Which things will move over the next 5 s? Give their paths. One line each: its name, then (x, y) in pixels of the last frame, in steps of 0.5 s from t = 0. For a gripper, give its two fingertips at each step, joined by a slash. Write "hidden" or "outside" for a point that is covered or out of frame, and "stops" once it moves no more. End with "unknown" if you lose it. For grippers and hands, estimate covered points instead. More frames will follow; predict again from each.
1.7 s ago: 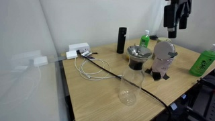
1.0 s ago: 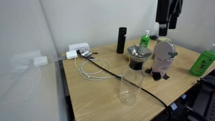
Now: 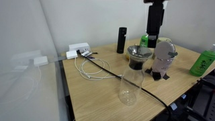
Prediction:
gripper: (153, 39)/(151, 47) (152, 38)/(150, 46) (150, 39)/(149, 49) (143, 42)/(140, 52) (141, 43)/(138, 54) (141, 45)/(138, 54) (140, 46)/(138, 54) (141, 47)/(138, 55) (141, 49)/(139, 55) (141, 52)/(139, 56) (139, 54)/(138, 56)

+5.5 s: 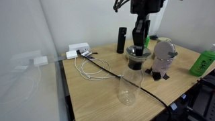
round silver metal lid: (138, 55) (136, 53) (132, 42) (140, 28) (157, 32) (173, 47) (183, 63) (183, 63) (184, 64) (181, 65) (179, 71)
gripper: (139, 54)/(138, 55) (137, 51)/(137, 52) (134, 39)/(134, 39) (141, 24)/(141, 24) (160, 29)/(159, 29) (176, 45)/(175, 45) (185, 61)/(184, 61) (185, 60)/(184, 61) (188, 63)/(187, 63) (181, 61)/(180, 61) (182, 70)/(181, 71)

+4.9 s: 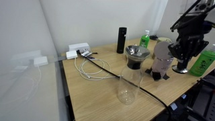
round silver metal lid: (180, 69) (177, 76) (175, 82) (172, 88) (170, 92) (165, 95) (162, 96) (160, 95) stops
gripper: (181, 67)/(180, 67) (180, 79)/(179, 80) (174, 86)/(173, 87) (174, 86)/(173, 87) (171, 90)/(171, 91) (166, 95)/(166, 95) (163, 95)/(162, 96) (162, 93)/(160, 95) (161, 86)/(154, 92) (166, 78)/(156, 86) (168, 68)/(156, 74)

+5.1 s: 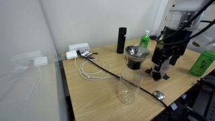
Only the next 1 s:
gripper: (170, 65)/(157, 71) (181, 51)/(165, 55) (188, 44)/(169, 46)

